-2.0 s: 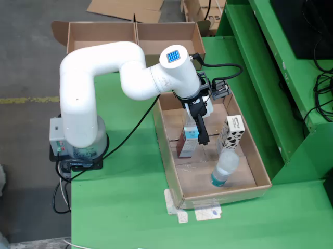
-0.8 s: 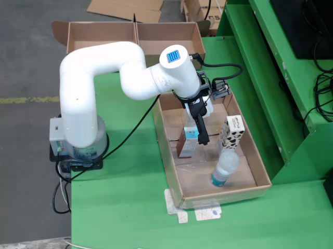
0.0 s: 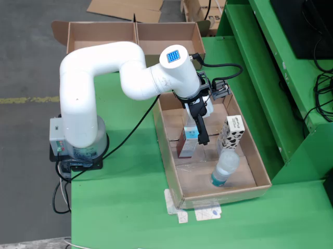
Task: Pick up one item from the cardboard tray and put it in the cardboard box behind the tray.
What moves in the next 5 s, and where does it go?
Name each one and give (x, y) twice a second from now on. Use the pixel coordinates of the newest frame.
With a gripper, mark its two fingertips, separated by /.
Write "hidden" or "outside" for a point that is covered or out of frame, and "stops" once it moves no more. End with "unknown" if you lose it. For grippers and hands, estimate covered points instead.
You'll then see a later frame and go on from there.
black two-finger gripper: (204, 143)/(199, 119) (204, 143)/(199, 119) (204, 143)/(199, 119) (204, 143)/(199, 119) (204, 143)/(199, 119) (204, 143)/(199, 119) (205, 141)/(199, 117) (205, 132)/(199, 108) (207, 136)/(202, 112) (210, 140)/(204, 116) (210, 141)/(205, 117)

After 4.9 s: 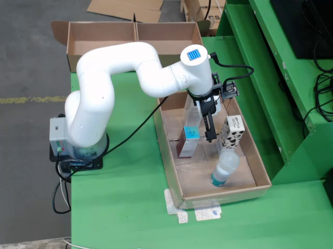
black two-finger gripper: (210, 141)/(206, 117) (210, 140)/(204, 116) (205, 142)/(200, 118) (203, 144)/(198, 120) (201, 146)/(197, 122) (200, 149)/(196, 125) (200, 150)/(196, 126) (200, 151)/(196, 128) stops

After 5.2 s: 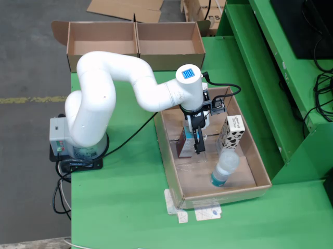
maroon carton with blue top: (188, 142) (188, 141) (188, 140) (188, 140) (189, 138) (192, 130) (195, 123) (196, 117) (195, 114) (191, 116) (194, 105)
black two-finger gripper: (199, 153)/(196, 129) (198, 149)/(195, 132) (197, 146)/(195, 134) (196, 146)/(195, 135) (197, 145)/(195, 133) (199, 137)/(197, 126) (201, 130)/(199, 118) (202, 124)/(199, 112) (201, 120)/(199, 108) (199, 121)/(198, 109) (200, 109)/(198, 97)

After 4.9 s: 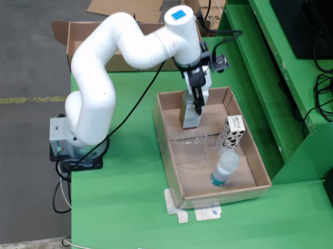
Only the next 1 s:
maroon carton with blue top: (193, 109) (201, 88) (209, 68)
black two-finger gripper: (199, 114)/(197, 101) (207, 92)/(204, 81) (215, 70)/(211, 61)

